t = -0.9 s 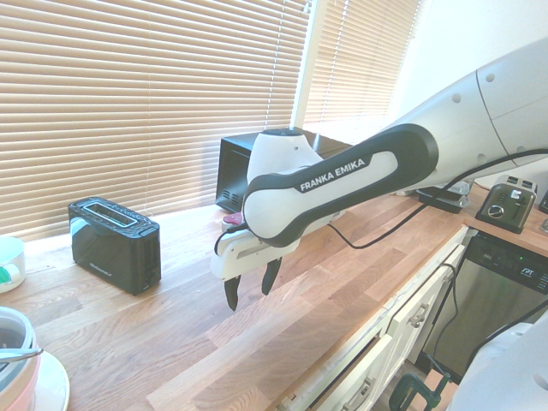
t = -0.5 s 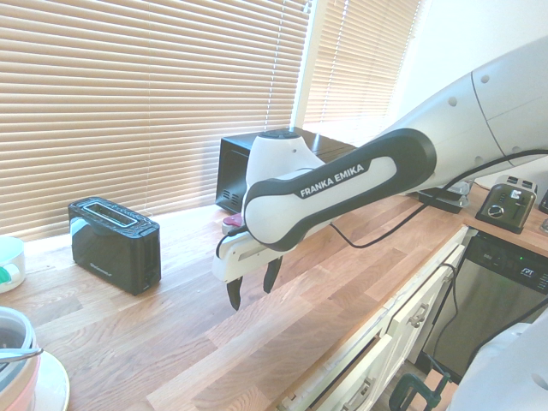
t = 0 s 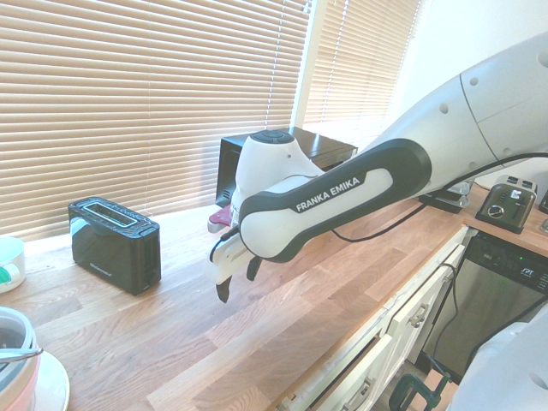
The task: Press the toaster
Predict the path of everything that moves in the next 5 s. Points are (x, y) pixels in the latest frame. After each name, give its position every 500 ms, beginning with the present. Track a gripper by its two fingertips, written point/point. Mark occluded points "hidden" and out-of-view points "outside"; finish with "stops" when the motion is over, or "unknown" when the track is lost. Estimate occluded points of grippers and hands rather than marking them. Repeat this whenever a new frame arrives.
white gripper with black fingers: (224, 302)/(251, 280) (195, 273)/(220, 248) (164, 259)/(189, 234) (147, 259)/(174, 236) (144, 257)/(171, 236) (140, 258)/(166, 238) (133, 252)/(157, 232) (129, 245)/(152, 227) (130, 247)/(153, 228) (133, 251)/(156, 232) (135, 260)/(157, 240)

